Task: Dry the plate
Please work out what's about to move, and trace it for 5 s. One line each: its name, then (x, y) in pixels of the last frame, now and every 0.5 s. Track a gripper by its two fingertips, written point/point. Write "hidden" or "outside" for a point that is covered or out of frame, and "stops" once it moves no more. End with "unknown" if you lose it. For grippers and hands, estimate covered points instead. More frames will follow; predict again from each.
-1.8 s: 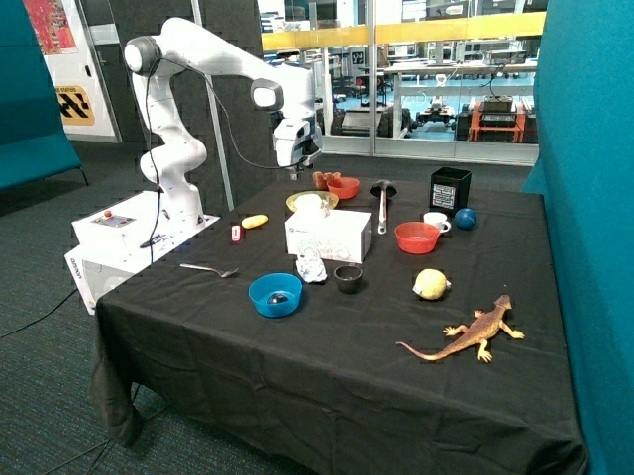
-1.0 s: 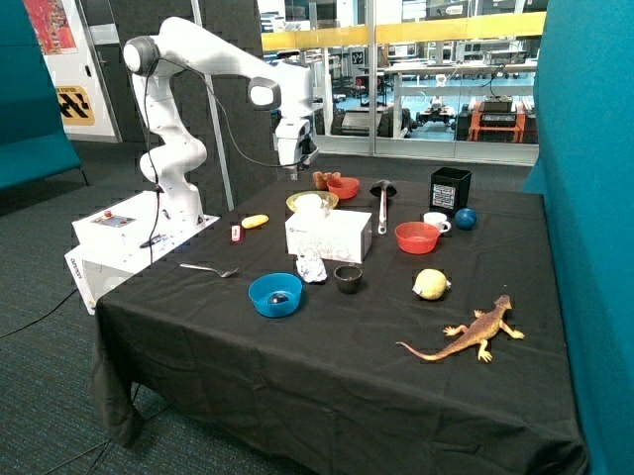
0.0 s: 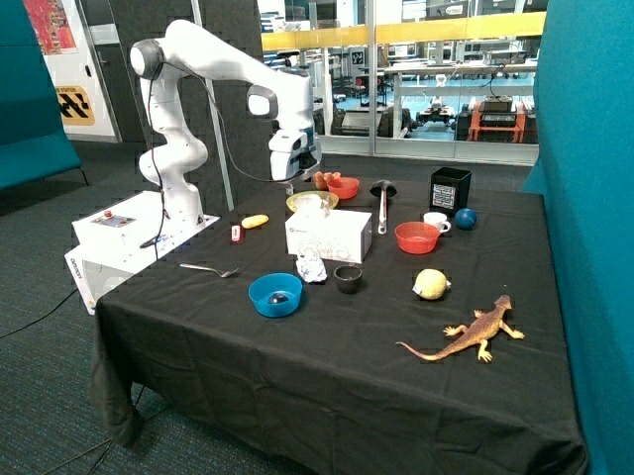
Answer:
white tissue: (310, 205) (311, 206) (312, 207) (313, 208) (313, 209) (313, 209) (313, 209) (311, 208) (310, 202) (313, 192) (315, 182)
gripper: (293, 193)/(307, 183) (301, 203)/(312, 195) (311, 209)/(321, 200) (314, 210)/(323, 201) (312, 210)/(317, 205) (310, 209)/(314, 205) (312, 207)/(313, 207) (311, 206)/(311, 206) (310, 196)/(310, 196) (308, 183)/(308, 183) (312, 171)/(312, 171)

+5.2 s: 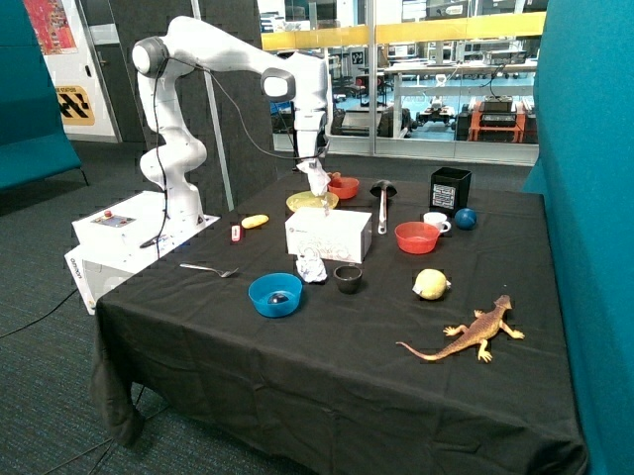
white tissue: (316, 178) (318, 171) (315, 174) (308, 177) (306, 184) (307, 190) (303, 194) (297, 201) (306, 205) (317, 205) (324, 200)
gripper: (313, 168)/(313, 168) (316, 162)/(316, 162) (312, 165)/(312, 165) (305, 167)/(305, 167) (302, 175)/(302, 175) (304, 181)/(304, 181) (300, 187)/(300, 187) (294, 195)/(294, 195) (306, 200)/(306, 200) (316, 199)/(316, 199) (322, 194)/(322, 194)

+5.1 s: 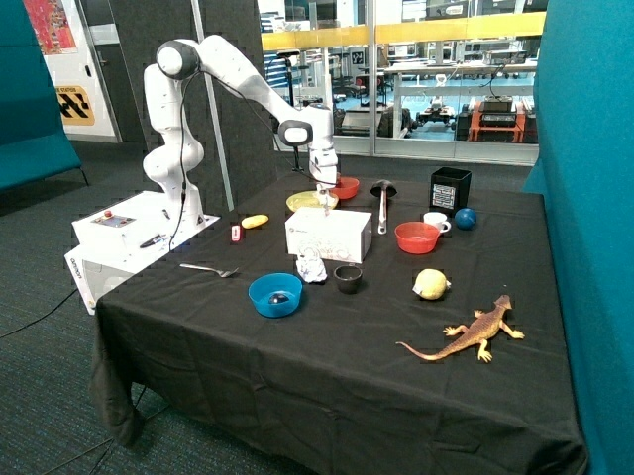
white tissue: (326, 199) (324, 196) (316, 194) (306, 197) (301, 202) (309, 204) (309, 204) (306, 204) (305, 201) (310, 195) (311, 194)
gripper: (323, 193)/(323, 193) (323, 190)/(323, 190) (313, 189)/(313, 189) (301, 193)/(301, 193) (299, 198)/(299, 198) (307, 200)/(307, 200) (311, 197)/(311, 197) (301, 199)/(301, 198) (301, 196)/(301, 196) (307, 187)/(307, 187) (307, 182)/(307, 182)

